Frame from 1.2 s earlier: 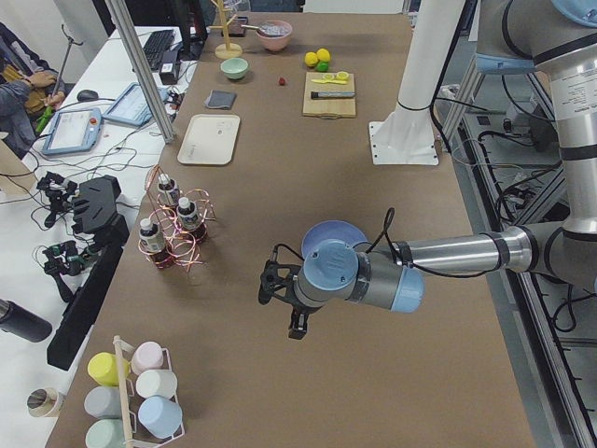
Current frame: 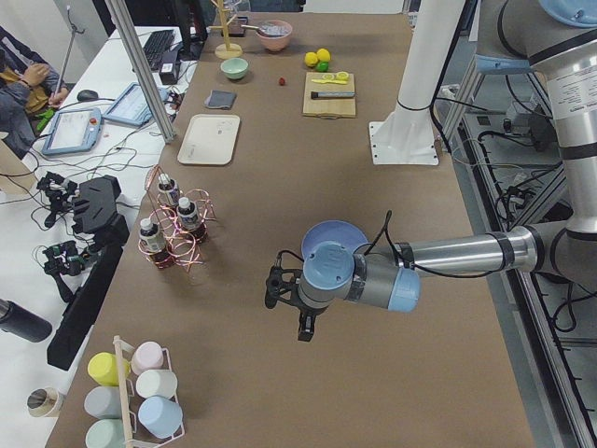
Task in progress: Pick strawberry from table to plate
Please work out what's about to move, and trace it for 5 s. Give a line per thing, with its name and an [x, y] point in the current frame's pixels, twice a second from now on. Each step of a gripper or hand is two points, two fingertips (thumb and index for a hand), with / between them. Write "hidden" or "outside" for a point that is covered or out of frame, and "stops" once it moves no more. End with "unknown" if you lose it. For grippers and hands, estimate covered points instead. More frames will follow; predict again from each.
blue plate: [335, 246] [335, 246] [335, 246] [335, 246] [334, 245] [329, 237] [323, 229] [316, 213] [308, 182] [301, 150] [296, 128]
left gripper: [300, 340]/[308, 341] [294, 332]/[301, 333] [292, 322]/[298, 323] [297, 304]/[303, 305] [302, 287]/[307, 288] [306, 277]/[311, 278] [310, 266]/[315, 267] [311, 247]/[316, 248] [307, 210]/[312, 211] [303, 173]/[308, 173] [301, 146]/[305, 146]
right gripper: outside outside outside outside [289, 23]/[291, 23] [285, 24]/[288, 24] [282, 26]/[285, 26] [280, 33]/[283, 33] [281, 51]/[282, 49] [281, 69]/[282, 66] [282, 82]/[282, 79]
hand on the left: [43, 66]/[49, 68] [39, 63]/[44, 64] [33, 59]/[36, 57] [21, 50]/[20, 48] [13, 44]/[7, 41] [25, 59]/[24, 59] [37, 74]/[41, 76] [45, 84]/[52, 88] outside outside outside

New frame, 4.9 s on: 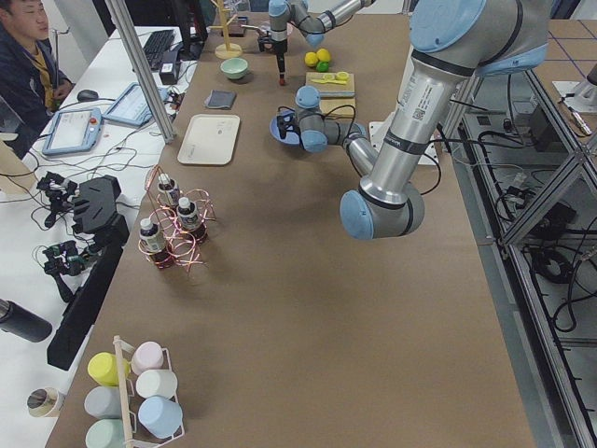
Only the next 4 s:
red strawberry: [282, 81] [282, 81] [284, 86] [291, 102] [297, 118] [302, 129] stops
left gripper: [300, 147]/[305, 147] [302, 146]/[307, 146] [299, 150]/[304, 150] [289, 164]/[293, 164] [278, 177]/[282, 177] [268, 190]/[272, 191] [261, 204]/[266, 204] [257, 230]/[262, 231] [257, 269]/[263, 270]
right gripper: [282, 82]/[282, 78] [282, 83]/[282, 79] [285, 88]/[284, 84] [291, 103]/[291, 100] [298, 119]/[297, 115] [300, 124]/[300, 120] [290, 102]/[291, 99] [284, 73]/[285, 71] [285, 41]/[286, 39]

